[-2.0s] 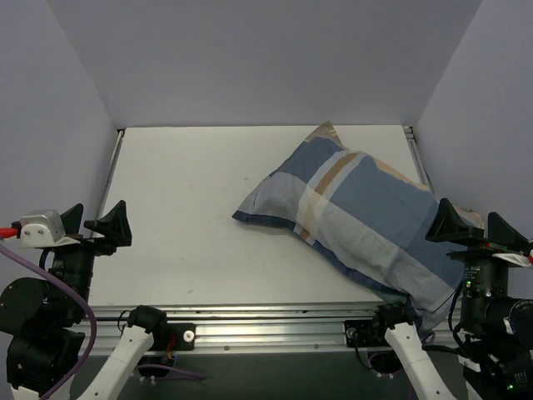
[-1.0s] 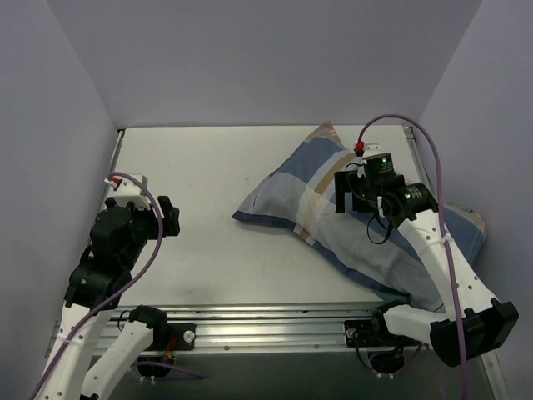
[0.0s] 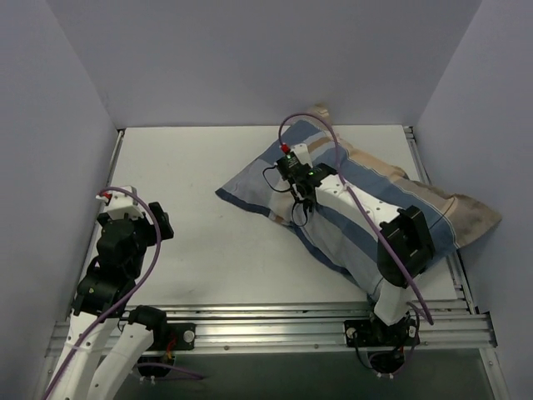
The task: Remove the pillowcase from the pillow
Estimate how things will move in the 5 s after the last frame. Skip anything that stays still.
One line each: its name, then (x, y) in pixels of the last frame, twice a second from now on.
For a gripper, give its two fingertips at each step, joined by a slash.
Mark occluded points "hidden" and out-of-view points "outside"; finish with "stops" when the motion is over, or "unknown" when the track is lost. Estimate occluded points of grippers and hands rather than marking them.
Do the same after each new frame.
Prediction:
blue plaid pillowcase: (354, 200) (311, 190) (300, 193) (300, 193) (295, 196) (254, 198) (206, 203) (236, 223) (246, 227) (245, 226) (248, 218)
robot's left gripper: (135, 219)/(166, 213) (141, 218)/(172, 214) (190, 210)/(213, 205) (251, 197)/(268, 189) (272, 187)/(273, 187) (238, 157)/(238, 157) (247, 175)/(247, 175) (287, 184)/(304, 193) (275, 128)/(303, 138) (212, 195)/(235, 189) (231, 169)/(252, 163)
robot's right gripper: (307, 196)/(309, 195) (244, 170)/(263, 168) (296, 153)/(329, 151) (327, 177)/(357, 182) (328, 174)/(357, 179) (330, 174)/(360, 179) (330, 175)/(360, 179) (338, 181)/(369, 186) (329, 183)/(358, 188) (277, 206)/(301, 209) (276, 208)/(279, 208)

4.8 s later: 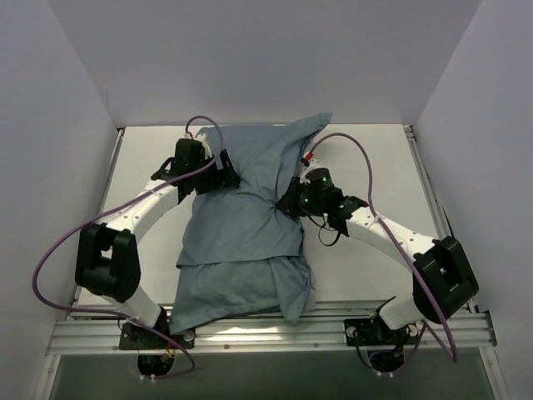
blue plaid pillowcase: (244, 223) (256, 208) (261, 202) (269, 191) (276, 183) (279, 182) (281, 182) (281, 182) (281, 183) (281, 184) (276, 185)
robot's left gripper: (218, 187)/(240, 181) (244, 155)/(265, 152) (186, 195)/(212, 191) (196, 232)/(220, 226) (217, 204)/(239, 202) (226, 230)/(245, 231) (233, 234)/(235, 234) (220, 239)/(220, 239) (206, 239)/(225, 234) (228, 197)/(247, 198) (220, 200)/(220, 200)
robot's right gripper: (276, 207)/(279, 208) (275, 213)/(285, 213) (253, 208)/(278, 198) (240, 215)/(264, 202) (264, 201)/(290, 191) (246, 210)/(271, 195) (258, 209)/(264, 206) (300, 187)/(301, 187) (294, 192)/(295, 191) (281, 199)/(282, 199) (292, 188)/(294, 187)

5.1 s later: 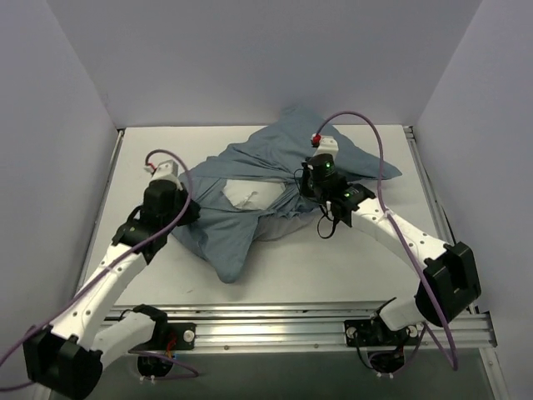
blue plaid pillowcase: (275, 186) (261, 197) (257, 201) (257, 201) (271, 199) (311, 200) (308, 200) (308, 200) (310, 199) (324, 194) (323, 196)
white pillow: (272, 188) (260, 196) (258, 199) (259, 199) (270, 195) (302, 190) (298, 192) (298, 192) (300, 191) (311, 184) (312, 185)
robot's left gripper: (198, 206)/(198, 206) (190, 242)/(198, 237) (186, 206)/(207, 199) (193, 209)/(209, 204) (198, 208)/(198, 208) (201, 227)/(201, 227) (205, 229)/(205, 229) (205, 229)/(205, 229) (207, 231)/(207, 231) (209, 231)/(209, 231) (205, 240)/(217, 233)
robot's right gripper: (302, 181)/(304, 181) (287, 190)/(292, 189) (243, 179)/(267, 166) (213, 191)/(229, 175) (267, 163)/(269, 163) (316, 161)/(321, 161) (239, 184)/(265, 170) (223, 221)/(247, 200) (238, 209)/(246, 203) (265, 190)/(267, 189) (273, 191)/(275, 190)

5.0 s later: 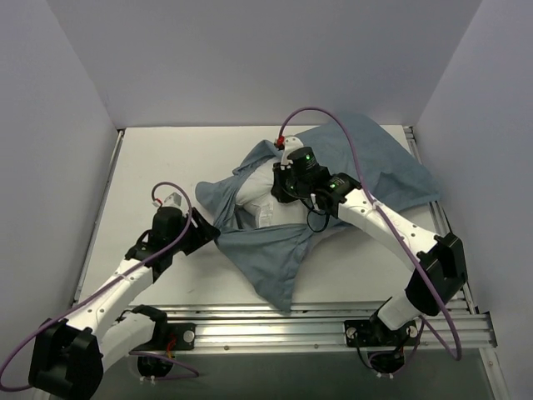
blue plaid pillowcase: (323, 197) (325, 199) (323, 200) (321, 207) (339, 206) (340, 206) (337, 193) (336, 188) (336, 188) (336, 188) (330, 193)
white pillow: (312, 185) (313, 187) (312, 189) (310, 195) (323, 193) (325, 193) (322, 181) (320, 177) (320, 177) (320, 177) (315, 182)
robot's left gripper: (204, 239)/(218, 231) (214, 201)/(235, 198) (206, 207)/(206, 207) (225, 218)/(228, 217) (209, 223)/(232, 215) (245, 233)/(268, 231) (235, 203)/(257, 196) (240, 197)/(262, 198) (243, 227)/(263, 230) (256, 237)/(256, 237) (252, 247)/(252, 247)
robot's right gripper: (273, 192)/(275, 191) (268, 201)/(270, 200) (270, 204)/(273, 203) (273, 180)/(274, 179) (269, 187)/(283, 182) (306, 200)/(327, 198) (283, 195)/(303, 192) (265, 190)/(285, 183) (260, 184)/(279, 176) (258, 187)/(280, 178) (242, 182)/(268, 170)

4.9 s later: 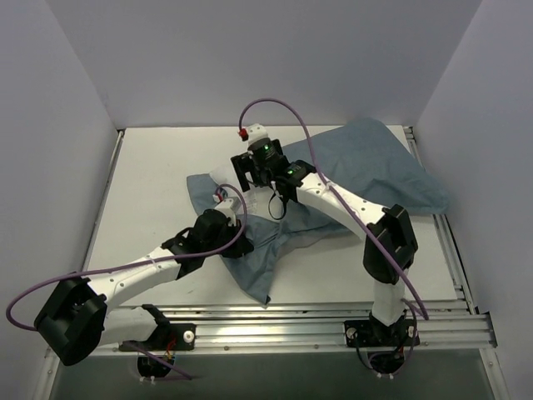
blue plaid pillowcase: (330, 193) (327, 193) (330, 189) (340, 189) (341, 189) (335, 190) (333, 190) (331, 184) (328, 185) (315, 195) (307, 200)
white pillow: (315, 182) (313, 182) (316, 178) (325, 178) (326, 178) (322, 180) (320, 180) (312, 173) (305, 175) (292, 187) (285, 193)
robot's left gripper: (252, 247)/(253, 247) (251, 248)/(251, 248) (249, 239)/(249, 239) (249, 250)/(249, 250) (236, 232)/(256, 236) (237, 234)/(253, 234) (246, 240)/(254, 240) (248, 241)/(252, 241) (244, 245)/(261, 243) (222, 217)/(242, 217) (220, 233)/(239, 229)
robot's right gripper: (243, 179)/(269, 168) (250, 187)/(264, 179) (263, 173)/(265, 172) (280, 154)/(282, 154) (278, 153)/(280, 153) (268, 159)/(270, 159) (267, 158)/(269, 158) (267, 139)/(269, 139) (259, 137)/(261, 137) (239, 173)/(241, 172) (228, 183)/(230, 182)

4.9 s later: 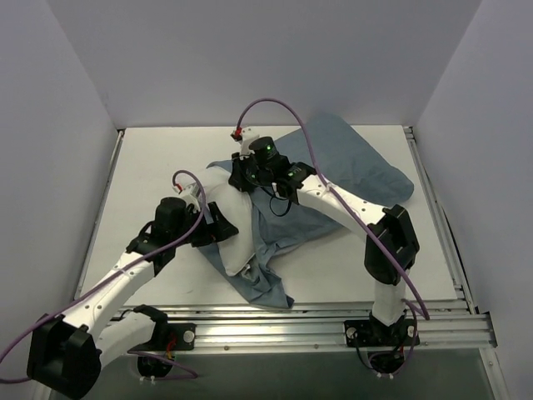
blue plaid pillowcase: (308, 201) (301, 197) (295, 192) (294, 189) (300, 181) (299, 179) (298, 178) (298, 178) (299, 179) (306, 190) (321, 204)
white pillow: (286, 193) (283, 190) (280, 184) (278, 180) (266, 184) (267, 201) (267, 207) (266, 208) (267, 208) (260, 213) (257, 219)
robot's left gripper: (217, 234)/(237, 229) (239, 228)/(239, 228) (234, 207)/(234, 207) (236, 200)/(236, 200) (219, 206)/(219, 206) (211, 243)/(221, 237) (192, 204)/(213, 202) (202, 212)/(222, 209) (219, 210)/(219, 210) (211, 208)/(211, 208) (190, 210)/(190, 210)
robot's right gripper: (229, 182)/(230, 181) (226, 184)/(229, 183) (263, 178)/(288, 170) (274, 200)/(288, 196) (326, 173)/(328, 173) (330, 173)/(343, 176) (317, 171)/(347, 170) (258, 167)/(284, 151) (224, 185)/(242, 166) (245, 165)/(247, 164) (324, 144)/(325, 144)

